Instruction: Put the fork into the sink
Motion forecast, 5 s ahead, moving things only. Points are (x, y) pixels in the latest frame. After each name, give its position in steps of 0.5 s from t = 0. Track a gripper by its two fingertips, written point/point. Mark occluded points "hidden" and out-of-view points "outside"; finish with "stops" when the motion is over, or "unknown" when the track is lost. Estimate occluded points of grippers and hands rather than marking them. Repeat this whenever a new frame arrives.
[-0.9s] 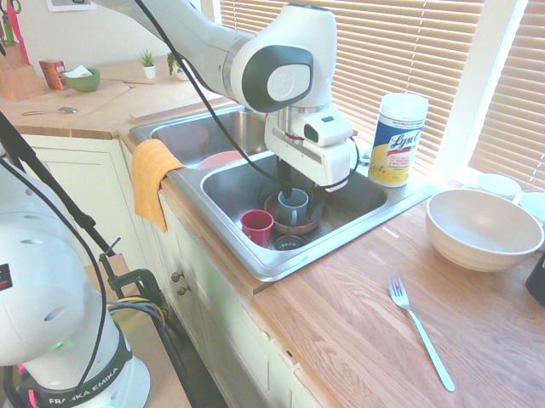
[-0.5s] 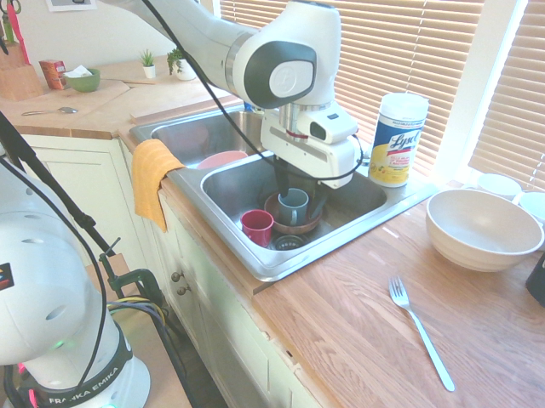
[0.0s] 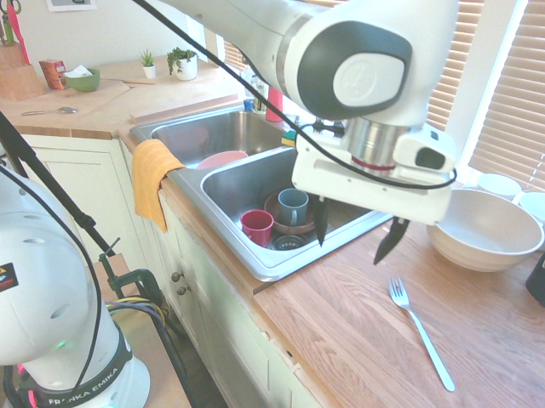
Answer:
silver fork: (421, 332) (421, 332) (421, 332) (417, 333) (412, 333) (406, 333) (374, 294) (329, 234) (300, 198) (315, 224) (315, 234)
gripper: (378, 260)/(329, 245) (426, 306)/(377, 309) (440, 312)/(392, 316) (433, 319)/(389, 321) (426, 326)/(399, 326) (411, 324)/(407, 324) (389, 226)/(389, 226) (307, 187)/(307, 187) (306, 204)/(306, 204) (319, 222)/(319, 222) (320, 231)/(320, 231)

